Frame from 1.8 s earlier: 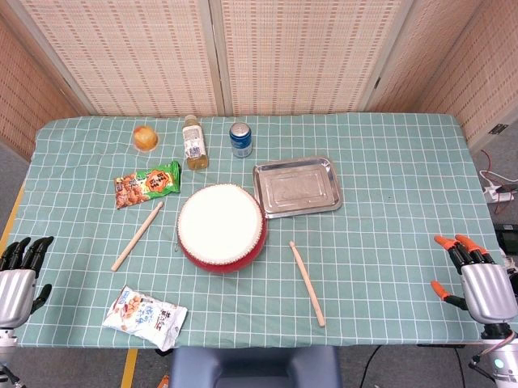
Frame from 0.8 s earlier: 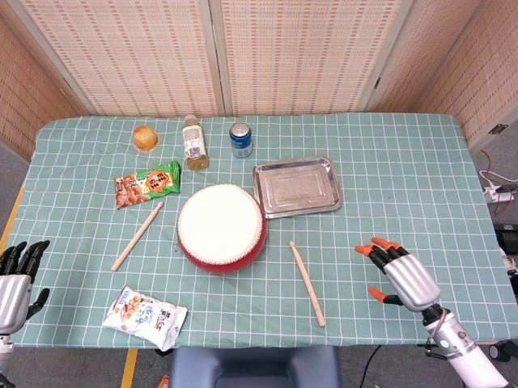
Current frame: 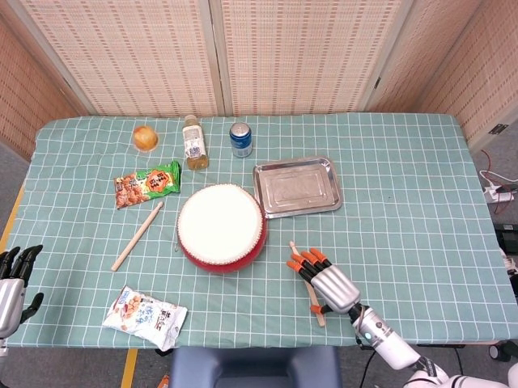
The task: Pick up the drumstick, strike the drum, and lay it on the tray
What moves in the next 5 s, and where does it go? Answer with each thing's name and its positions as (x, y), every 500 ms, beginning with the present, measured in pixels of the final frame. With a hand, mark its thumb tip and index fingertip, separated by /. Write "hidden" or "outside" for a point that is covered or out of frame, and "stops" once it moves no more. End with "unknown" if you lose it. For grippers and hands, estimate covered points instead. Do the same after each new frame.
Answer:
wooden drumstick: (308, 284) (315, 278) (321, 276) (325, 279) (325, 279) (325, 279) (326, 278) (325, 266) (333, 242) (336, 231) (339, 227)
right robot hand: (312, 308)/(287, 263) (327, 295)/(308, 250) (341, 281)/(326, 236) (332, 280)/(322, 248) (310, 291)/(305, 277) (310, 287)/(303, 275) (310, 285)/(305, 276) (312, 273)/(310, 265) (331, 240)/(333, 230) (336, 228)/(335, 218) (338, 227)/(335, 217)

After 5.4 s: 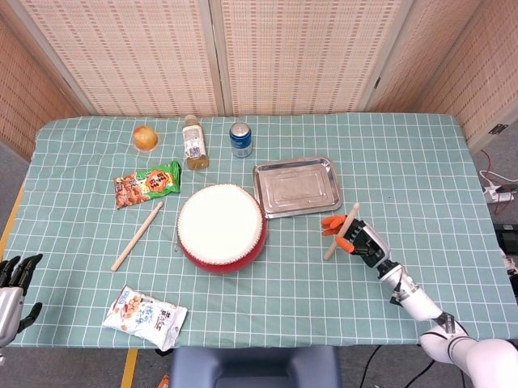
wooden drumstick: (342, 231) (342, 233) (347, 242) (342, 243) (333, 243) (331, 232) (314, 214) (282, 198) (276, 202) (274, 199) (272, 196)
right robot hand: (338, 239)/(332, 226) (334, 247)/(330, 238) (325, 255)/(319, 250) (314, 266)/(331, 259) (309, 262)/(333, 259) (312, 244)/(333, 247) (302, 222)/(322, 224) (280, 202)/(295, 202) (274, 207)/(289, 206) (272, 204)/(287, 204) (271, 201)/(286, 201)

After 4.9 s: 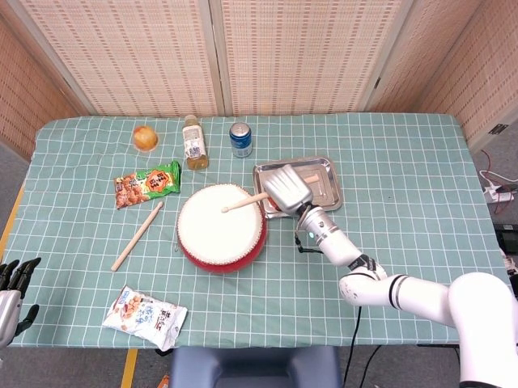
wooden drumstick: (270, 194) (277, 201) (272, 195) (272, 194) (276, 200) (274, 194) (286, 184) (317, 177) (304, 195) stops
right robot hand: (270, 200)/(285, 200) (274, 206)/(289, 205) (271, 201)/(286, 201) (270, 200)/(286, 199) (274, 205)/(288, 205) (272, 199)/(288, 200) (284, 189)/(299, 191) (313, 183)/(325, 186) (303, 191)/(303, 181) (301, 196)/(296, 162) (315, 198)/(308, 163)

